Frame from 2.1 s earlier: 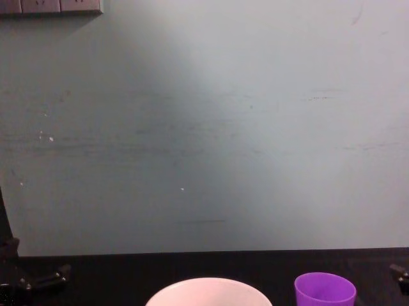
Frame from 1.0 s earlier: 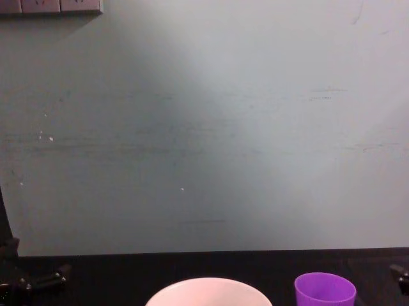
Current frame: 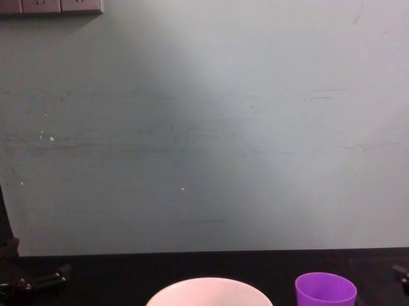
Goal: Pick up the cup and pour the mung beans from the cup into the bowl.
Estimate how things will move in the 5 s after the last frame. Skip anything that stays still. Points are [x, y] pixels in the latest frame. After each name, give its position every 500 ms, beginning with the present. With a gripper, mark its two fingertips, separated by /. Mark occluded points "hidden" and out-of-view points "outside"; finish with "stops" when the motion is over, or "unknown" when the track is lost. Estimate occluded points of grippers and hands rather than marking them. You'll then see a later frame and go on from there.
purple plastic cup: [325, 301] [325, 301] [325, 301] [325, 301] [325, 301] [324, 301] [321, 300] [325, 292] [329, 253] [331, 231] [332, 233]
robot's right gripper: [399, 273]/outside outside outside outside/[366, 292] outside/[340, 291] outside/[329, 286] outside/[324, 290] [296, 303]/[322, 282] [301, 236]/[329, 219] [299, 222]/[327, 204] [299, 223]/[327, 206]

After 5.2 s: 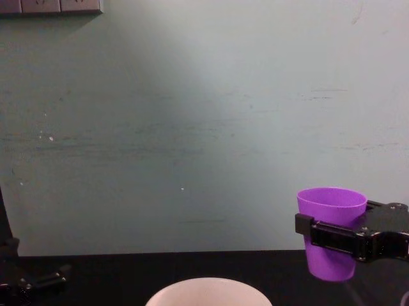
purple plastic cup: [332, 233] [332, 233] [332, 233] [332, 233] [332, 233] [332, 233] [332, 233] [332, 233] [329, 234] [322, 235] [295, 237]
robot's right gripper: [299, 224]/[327, 206] [299, 224]/[327, 206] [299, 224]/[327, 206] [299, 224]/[327, 206] [299, 224]/[327, 206] [299, 224]/[327, 206] [299, 224]/[327, 206] [299, 224]/[327, 206] [299, 224]/[327, 206] [290, 232]/[317, 207] [267, 247]/[286, 205]

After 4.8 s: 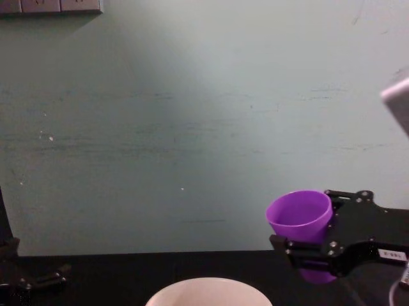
purple plastic cup: [307, 236] [278, 240] [257, 243] [242, 249] [237, 254] [235, 258] [233, 263] stops
mung beans: hidden hidden hidden hidden hidden [226, 280] [219, 289] [220, 289] [220, 289] stops
robot's right gripper: [276, 243]/[299, 206] [257, 262]/[267, 214] [244, 265]/[247, 214] [235, 275]/[228, 222] [233, 279]/[222, 228] [232, 282]/[216, 233] [230, 288]/[212, 239] stops

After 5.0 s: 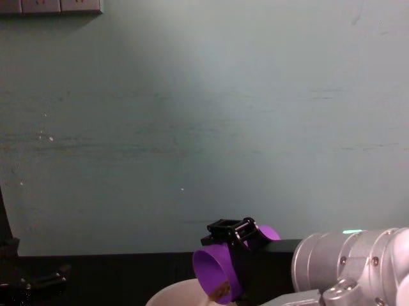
purple plastic cup: [233, 263] [233, 261] [228, 258] [224, 255] [220, 252] [220, 249] [265, 191] [316, 190] [326, 236] [323, 272] [320, 288]
robot's right gripper: [230, 288]/[210, 240] [230, 285]/[210, 239] [230, 284]/[208, 238] [228, 285]/[200, 243] [222, 272]/[186, 239] [223, 267]/[186, 236] [253, 215]/[252, 164] [301, 183]/[332, 151] [288, 230]/[319, 213] [292, 268]/[322, 255] [291, 293]/[320, 279]

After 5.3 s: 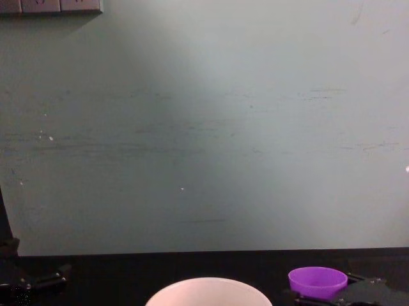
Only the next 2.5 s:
robot's right gripper: [287, 298]/[321, 280] [288, 269]/[329, 251] [339, 228]/[382, 212] [392, 267]/outside [394, 275]/outside [393, 274]/outside

